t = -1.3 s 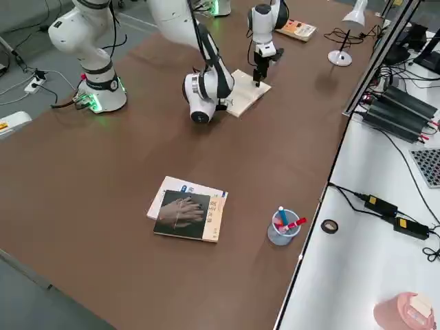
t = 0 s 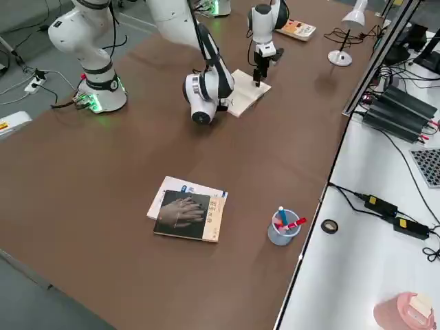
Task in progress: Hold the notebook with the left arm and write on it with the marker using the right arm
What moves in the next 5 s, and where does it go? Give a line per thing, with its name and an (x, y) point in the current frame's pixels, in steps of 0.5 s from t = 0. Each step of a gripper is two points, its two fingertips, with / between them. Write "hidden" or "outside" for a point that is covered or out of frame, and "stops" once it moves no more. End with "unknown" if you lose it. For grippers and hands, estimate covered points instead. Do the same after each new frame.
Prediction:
left gripper: (213, 94)/(217, 90) (213, 92)/(217, 88) (213, 90)/(217, 85) (212, 87)/(217, 83) (214, 88)/(218, 84) (215, 88)/(219, 84) (215, 88)/(219, 84) (212, 87)/(216, 82) (210, 85)/(214, 80) (209, 108)/(213, 102) (208, 131)/(212, 124)
right gripper: (257, 87)/(258, 85) (257, 87)/(258, 85) (257, 87)/(258, 85) (257, 87)/(258, 85) (257, 87)/(258, 85) (257, 87)/(258, 85) (257, 87)/(259, 85) (258, 87)/(259, 85) (258, 87)/(259, 85) (263, 81)/(265, 79) (269, 75)/(270, 73)

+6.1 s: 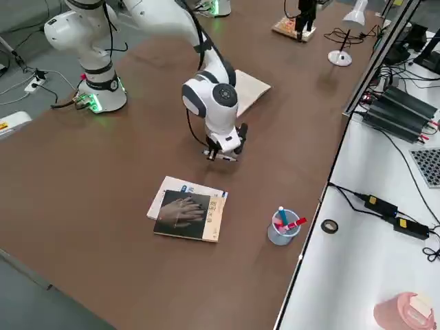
left gripper: (210, 161)/(214, 154) (210, 163)/(213, 157) (213, 160)/(216, 154) (222, 150)/(224, 145) (230, 140)/(233, 136) (237, 118)/(239, 113) (243, 87)/(245, 83) (240, 65)/(242, 61) (236, 49)/(238, 46) (237, 51)/(239, 48) (238, 52)/(240, 50)
right gripper: (299, 42)/(300, 39) (310, 29)/(312, 27) (317, 21)/(318, 19) outside outside outside outside outside outside outside outside

